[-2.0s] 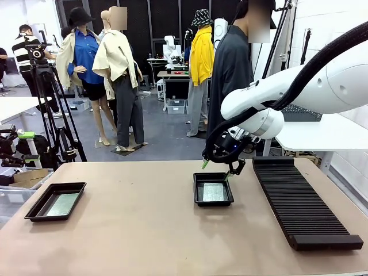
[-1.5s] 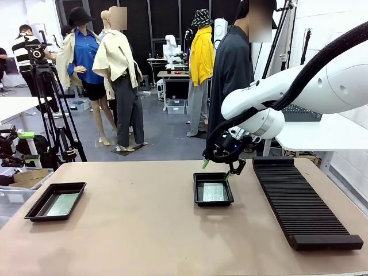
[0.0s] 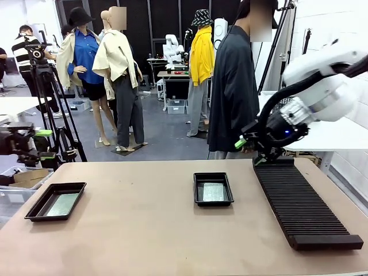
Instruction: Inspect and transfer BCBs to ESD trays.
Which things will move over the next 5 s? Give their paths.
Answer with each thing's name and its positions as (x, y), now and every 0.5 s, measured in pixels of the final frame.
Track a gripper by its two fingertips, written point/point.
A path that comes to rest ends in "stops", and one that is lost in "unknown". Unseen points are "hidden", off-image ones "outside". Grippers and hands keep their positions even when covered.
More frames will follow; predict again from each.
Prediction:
robot's left gripper: (51, 135)/(54, 155) (92, 124)/(88, 143) (124, 127)/(113, 144) (152, 136)/(137, 149) (169, 141)/(151, 152) (184, 153)/(165, 163) (197, 166)/(177, 175) (203, 178)/(182, 184) (208, 180)/(187, 186) (206, 182)/(190, 187) (201, 186)/(194, 187)
robot's right gripper: (253, 163)/(237, 147) (278, 158)/(266, 138) (295, 166)/(287, 144) (302, 168)/(296, 147) stops

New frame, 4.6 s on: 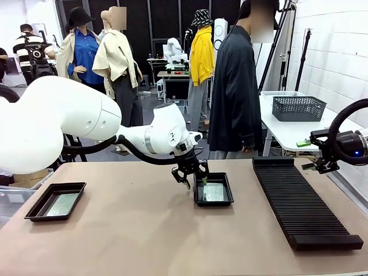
black tray with circuit board: (213, 189) (212, 190) (211, 190) (211, 190) (211, 190) (205, 190) (194, 192) (183, 196) (167, 197) (151, 198) (136, 199)
robot's left gripper: (206, 183)/(190, 187) (200, 186)/(194, 187) (196, 187)/(196, 187) (196, 187)/(196, 187) (196, 187)/(196, 187) (193, 186)/(192, 186) (178, 189)/(177, 189) (169, 194)/(168, 194) (153, 195)/(152, 195) (135, 195)/(135, 195) (121, 196)/(121, 196)

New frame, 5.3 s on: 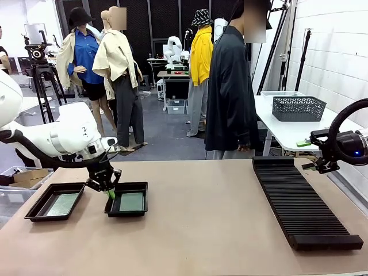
black tray with circuit board: (128, 200) (113, 202) (108, 202) stops
robot's left gripper: (113, 197)/(112, 197) (99, 200)/(98, 200) (94, 198)/(93, 198) (93, 198)/(92, 199) (97, 196)/(88, 197) (101, 185)/(81, 189) (102, 182)/(78, 186) (102, 182)/(78, 186) (102, 182)/(78, 186) (102, 182)/(78, 186) (98, 173)/(75, 181)

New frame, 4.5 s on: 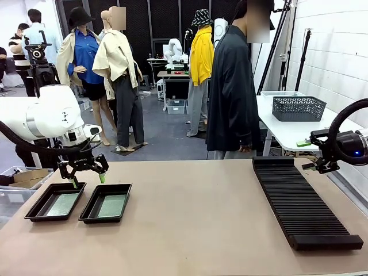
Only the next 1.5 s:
robot's left gripper: (102, 182)/(78, 186) (98, 173)/(75, 181) (77, 158)/(60, 173) (61, 152)/(55, 171)

